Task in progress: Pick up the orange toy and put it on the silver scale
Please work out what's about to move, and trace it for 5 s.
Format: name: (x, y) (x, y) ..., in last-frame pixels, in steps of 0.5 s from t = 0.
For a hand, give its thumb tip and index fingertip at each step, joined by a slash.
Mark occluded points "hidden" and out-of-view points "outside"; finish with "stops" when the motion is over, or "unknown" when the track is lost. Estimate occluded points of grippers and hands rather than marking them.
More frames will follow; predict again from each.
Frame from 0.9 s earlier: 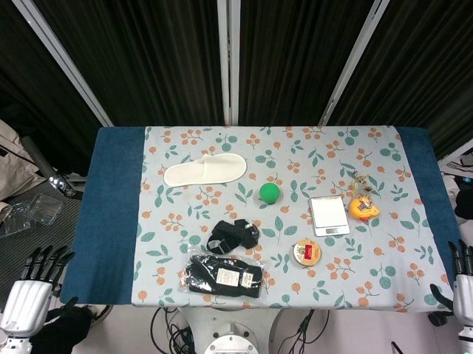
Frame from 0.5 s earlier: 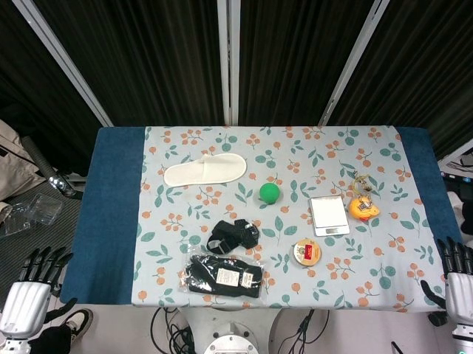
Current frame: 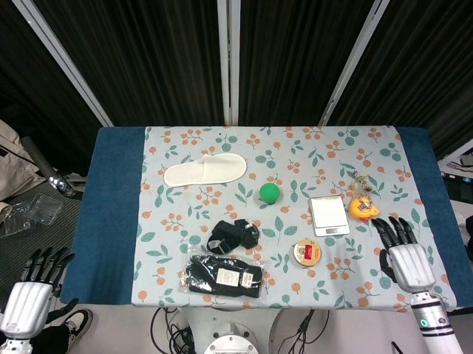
orange toy keychain: (363, 204) (363, 204) (363, 204) (363, 204) (363, 204) (363, 204) (363, 204) (365, 204) (352, 201) (339, 204) (334, 208)
right robot hand: (383, 251)/(372, 220) (340, 246)/(323, 221) (329, 245)/(312, 222) (328, 245)/(311, 222) (339, 242)/(326, 211) (361, 232)/(356, 189) (364, 226)/(361, 186) (363, 221)/(359, 193) (350, 218)/(345, 192) (338, 220)/(331, 194) (335, 225)/(328, 194)

